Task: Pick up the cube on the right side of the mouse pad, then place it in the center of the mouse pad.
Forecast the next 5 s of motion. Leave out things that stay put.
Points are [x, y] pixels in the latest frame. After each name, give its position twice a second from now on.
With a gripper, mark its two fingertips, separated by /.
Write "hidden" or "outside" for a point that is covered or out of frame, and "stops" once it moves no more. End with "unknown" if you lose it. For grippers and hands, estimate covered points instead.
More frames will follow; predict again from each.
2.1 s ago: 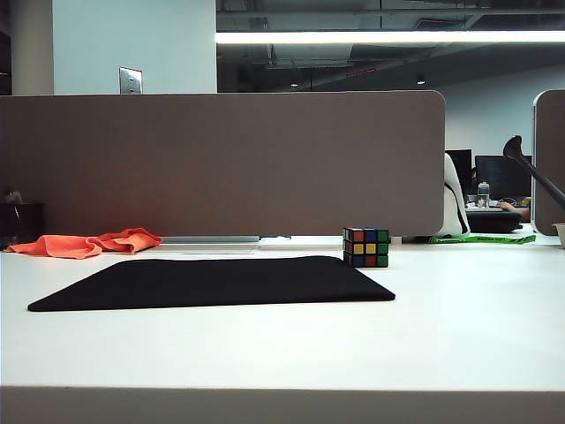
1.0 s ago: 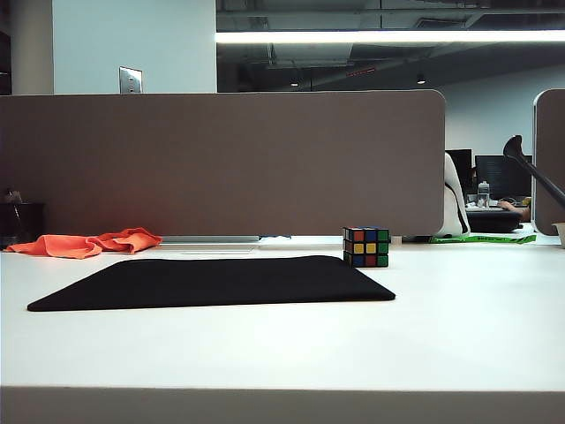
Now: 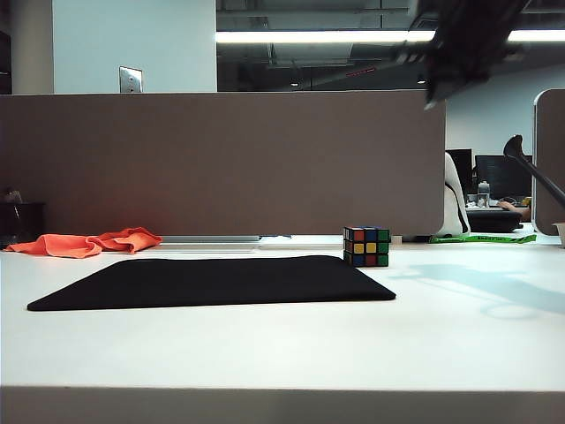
robot's right gripper: [423, 104]/[426, 104] [390, 161]/[403, 160] [359, 184]/[399, 184] [348, 218]/[394, 218] [337, 219]/[383, 223] [339, 234]/[386, 236] [339, 244]/[386, 246] [341, 242]/[388, 243] [347, 249]/[385, 249] [346, 236]/[383, 237] [346, 225]/[384, 227]

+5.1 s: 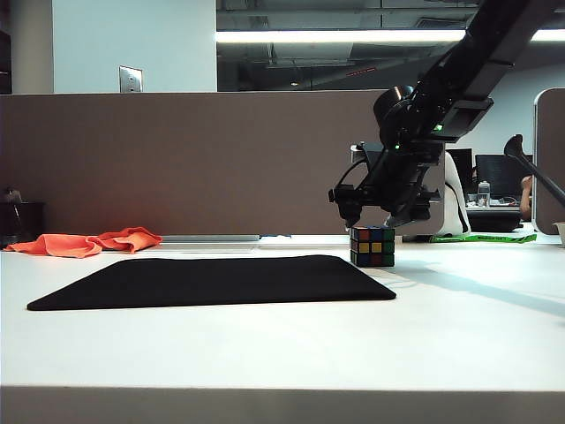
Rubik's cube: [372, 247] [373, 247] [374, 247] [376, 247] [351, 225] [280, 225] [220, 225] [231, 219] [233, 239] [233, 243] [234, 250]
robot's right gripper: [346, 227]/[385, 228] [348, 241]/[387, 242] [353, 244]/[385, 244] [353, 243]/[384, 244] [332, 215]/[362, 216] [248, 220]/[281, 224] [188, 222]/[227, 222] [206, 210]/[244, 218] [208, 233]/[247, 239] [211, 241]/[250, 248] [210, 245]/[250, 252]

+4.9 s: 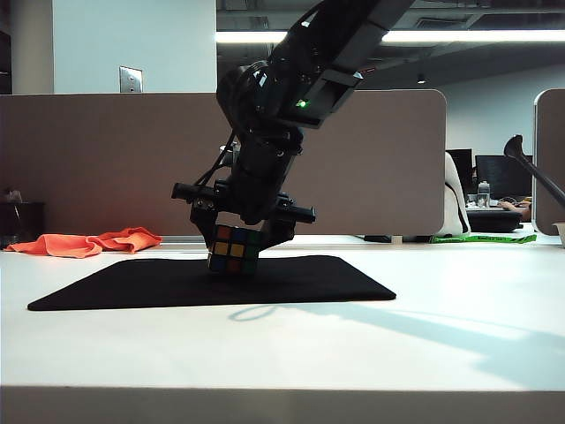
robot's right gripper: [210, 245]/[250, 252] [211, 242]/[250, 249] [211, 240]/[255, 249] [215, 205]/[258, 216] [257, 170]/[280, 172] [337, 108]/[339, 108] [392, 66]/[394, 66] [472, 54]/[475, 54] outside outside outside

